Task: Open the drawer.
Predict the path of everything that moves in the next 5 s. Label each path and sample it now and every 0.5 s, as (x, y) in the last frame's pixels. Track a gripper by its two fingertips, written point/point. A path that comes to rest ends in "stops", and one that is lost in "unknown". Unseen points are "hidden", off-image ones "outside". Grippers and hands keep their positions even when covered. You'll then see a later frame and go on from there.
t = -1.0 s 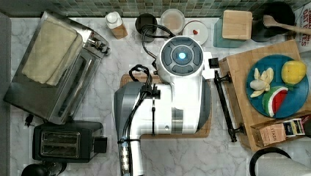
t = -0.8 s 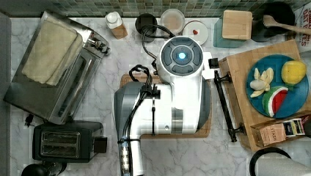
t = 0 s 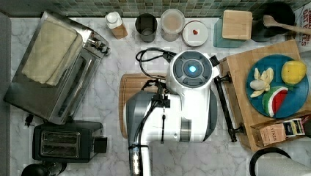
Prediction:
wooden drawer with black handle: (255, 98) (255, 98) (255, 98) (255, 98) (255, 98) (255, 98) (255, 98) (254, 99) (249, 100) (237, 104) (223, 107)
gripper: (192, 91)/(167, 85) (214, 85)/(189, 87) (233, 91)/(209, 96) (229, 100)/(207, 104) (231, 95)/(210, 100) (230, 101)/(210, 105) (228, 100)/(208, 104) (228, 104)/(208, 107) (223, 106)/(204, 111) (208, 110)/(188, 114) (188, 115)/(169, 118)

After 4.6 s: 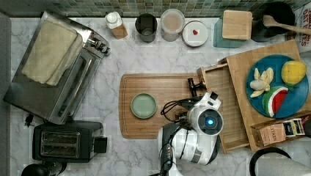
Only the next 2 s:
wooden drawer with black handle: (234, 105) (220, 108) (212, 110) stops
gripper: (203, 111)/(184, 115) (186, 116)/(166, 119) (178, 117)/(159, 121) stops

